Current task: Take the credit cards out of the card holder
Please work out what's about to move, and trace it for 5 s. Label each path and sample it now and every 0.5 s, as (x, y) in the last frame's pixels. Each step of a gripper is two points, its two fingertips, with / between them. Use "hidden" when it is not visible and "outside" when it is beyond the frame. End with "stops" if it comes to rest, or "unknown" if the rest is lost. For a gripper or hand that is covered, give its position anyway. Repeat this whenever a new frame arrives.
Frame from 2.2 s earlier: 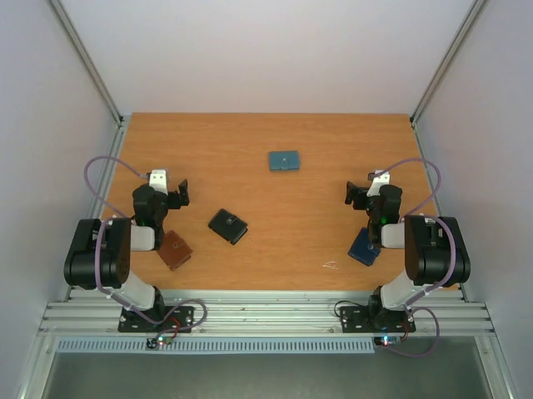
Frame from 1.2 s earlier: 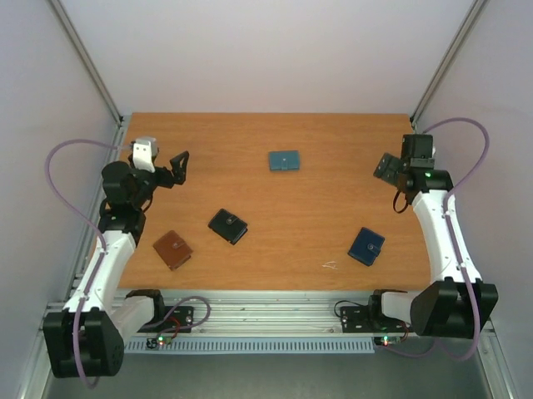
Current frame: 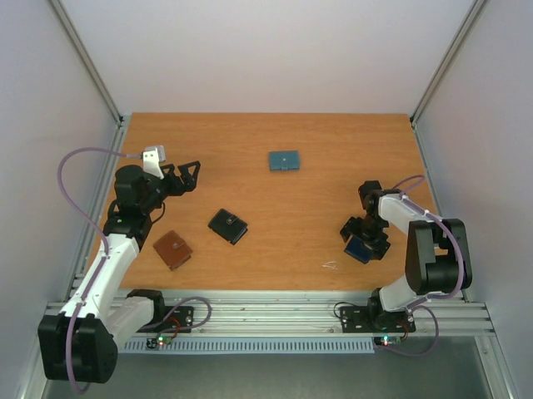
dark blue card holder: (361, 245) (359, 242) (283, 168) (250, 161) (244, 168) (248, 185) (248, 196) (245, 187) (239, 171) (231, 166) (234, 168)
robot's left gripper: (173, 165)/(199, 163) (174, 165)/(199, 164) (214, 164)/(229, 170) (233, 157)/(240, 167) (236, 162)/(237, 162) (241, 183)/(241, 185) (242, 193)/(242, 195) (243, 190)/(243, 192) (233, 168)/(234, 170) stops
robot's right gripper: (343, 245)/(371, 254) (342, 244)/(365, 248) (273, 187)/(292, 175) (241, 181)/(256, 161) (239, 192)/(257, 159) (262, 194)/(267, 159) (254, 191)/(254, 190) (252, 184)/(252, 181) (255, 171)/(263, 157) (236, 171)/(242, 159) (242, 162)/(242, 162)

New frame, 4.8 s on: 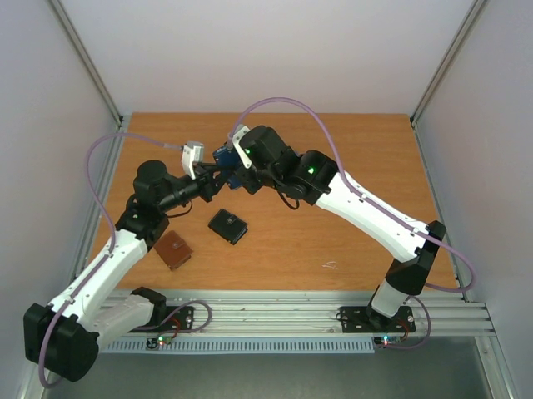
dark blue card holder: (231, 166) (241, 171) (246, 181) (247, 182) (247, 184) (247, 191) (246, 193) (251, 185) (266, 166) (254, 168) (242, 173)
robot's left gripper: (231, 166)/(233, 167) (235, 170)/(236, 171) (241, 182)/(242, 184) (241, 180)/(242, 182) (243, 185)/(243, 188) (243, 191)/(243, 194) (243, 193)/(243, 196) (239, 171)/(245, 191) (223, 167)/(242, 181) (228, 169)/(246, 180) (235, 171)/(243, 177)
robot's right gripper: (241, 162)/(241, 162) (268, 155)/(268, 155) (276, 178)/(284, 159) (255, 197)/(266, 167) (270, 186)/(277, 168) (268, 192)/(272, 173) (258, 193)/(258, 178) (258, 186)/(258, 186) (276, 163)/(276, 163) (265, 165)/(265, 165) (256, 172)/(256, 172)

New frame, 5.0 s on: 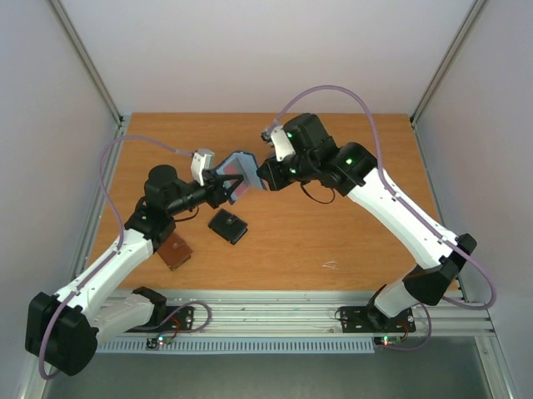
dark blue card holder: (242, 175) (239, 180) (235, 180) (233, 179) (266, 171) (272, 170) (255, 168) (250, 169) (249, 170) (248, 172) (249, 176)
robot's left gripper: (236, 172)/(242, 177) (239, 179)/(240, 180) (237, 181)/(238, 181) (235, 180)/(236, 180) (235, 178)/(239, 182) (237, 175)/(246, 190) (230, 167)/(246, 184) (232, 169)/(245, 183) (237, 174)/(241, 178) (236, 180)/(238, 181) (239, 182)/(240, 183)
robot's right gripper: (258, 173)/(258, 173) (255, 191)/(267, 170) (229, 208)/(244, 177) (240, 191)/(251, 174) (270, 178)/(271, 177) (263, 178)/(264, 177) (256, 175)/(256, 174) (259, 174)/(260, 173) (257, 174)/(258, 173) (248, 193)/(260, 172) (242, 183)/(249, 172)

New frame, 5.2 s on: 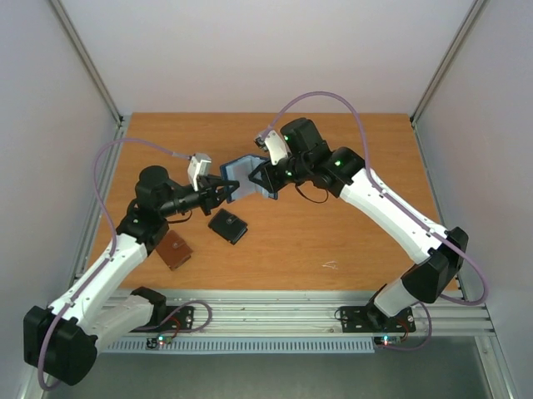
dark blue card holder: (249, 177) (252, 180) (251, 182) (250, 183) (249, 184) (249, 184) (250, 184) (250, 185) (249, 186) (230, 183) (219, 181)
red credit card: hidden (245, 183) (243, 184) (241, 186) (239, 187) (239, 187) (239, 188) (239, 188) (241, 190) (233, 188) (222, 186)
robot's left gripper: (238, 182)/(239, 184) (239, 184)/(241, 189) (236, 182)/(238, 189) (232, 180)/(233, 187) (230, 184)/(231, 191) (230, 185)/(232, 194) (229, 186)/(231, 194) (229, 190)/(230, 195) (232, 189)/(234, 196) (231, 187)/(232, 188) (200, 183)/(201, 184)
robot's right gripper: (248, 180)/(250, 176) (250, 180)/(251, 179) (249, 184)/(249, 183) (250, 186)/(250, 185) (252, 184)/(252, 184) (252, 185)/(252, 184) (253, 186)/(253, 185) (255, 186)/(255, 185) (254, 187)/(254, 186) (252, 199)/(259, 176) (249, 191)/(261, 169)

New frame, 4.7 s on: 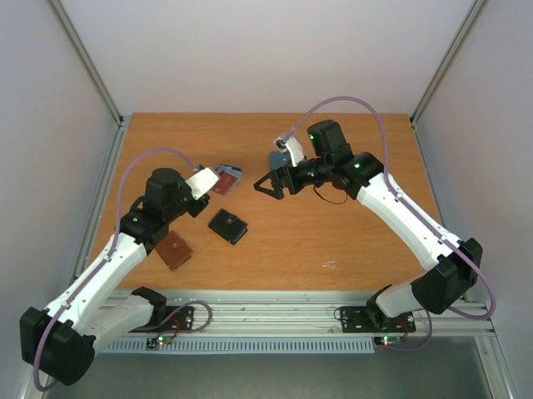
dark blue card holder: (219, 179) (218, 182) (230, 181) (234, 179) (271, 157) (243, 170) (236, 176) (234, 175) (244, 177) (250, 179) (280, 161)
red credit card: (223, 183) (222, 187) (240, 183) (250, 179) (281, 159) (257, 171) (248, 179) (247, 178) (247, 183) (245, 186) (236, 182)
robot's left gripper: (208, 181)/(209, 182) (206, 185)/(207, 186) (219, 183)/(220, 184) (224, 182)/(225, 182) (182, 165)/(202, 170) (237, 176)/(241, 181) (236, 172)/(239, 177) (240, 175)/(240, 175) (240, 181)/(240, 181) (239, 183)/(239, 183) (230, 181)/(230, 181)
robot's right gripper: (257, 194)/(269, 170) (236, 193)/(247, 171) (245, 182)/(258, 163) (249, 181)/(249, 181) (276, 165)/(277, 164) (254, 173)/(255, 172) (246, 183)/(246, 182) (243, 182)/(244, 180) (254, 185)/(255, 172) (260, 178)/(260, 177) (290, 159)/(291, 158)

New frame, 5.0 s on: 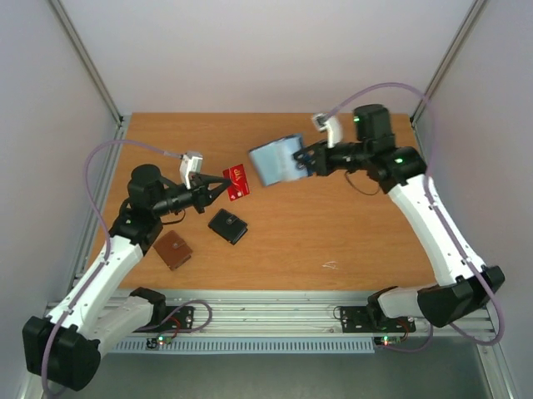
dark blue card holder: (281, 160) (286, 153) (290, 147) (269, 151) (249, 154) (242, 161) (247, 164) (251, 167) (248, 167) stops
red credit card: (236, 182) (217, 186) (199, 190) (197, 190) hidden hidden hidden hidden hidden hidden hidden
robot's left gripper: (229, 180)/(229, 180) (204, 182)/(204, 182) (193, 188)/(193, 188) (175, 201)/(190, 186) (212, 160)/(220, 171) (224, 167)/(225, 171) (230, 176)/(230, 176) (229, 178)/(230, 179) (228, 172)/(231, 178) (214, 165)/(220, 172) (215, 166)/(222, 178)
robot's right gripper: (293, 157)/(293, 156) (320, 156)/(321, 155) (298, 142)/(299, 142) (276, 151)/(277, 150) (265, 148)/(265, 148) (255, 158)/(255, 156) (241, 182)/(254, 154) (246, 170)/(249, 166) stops

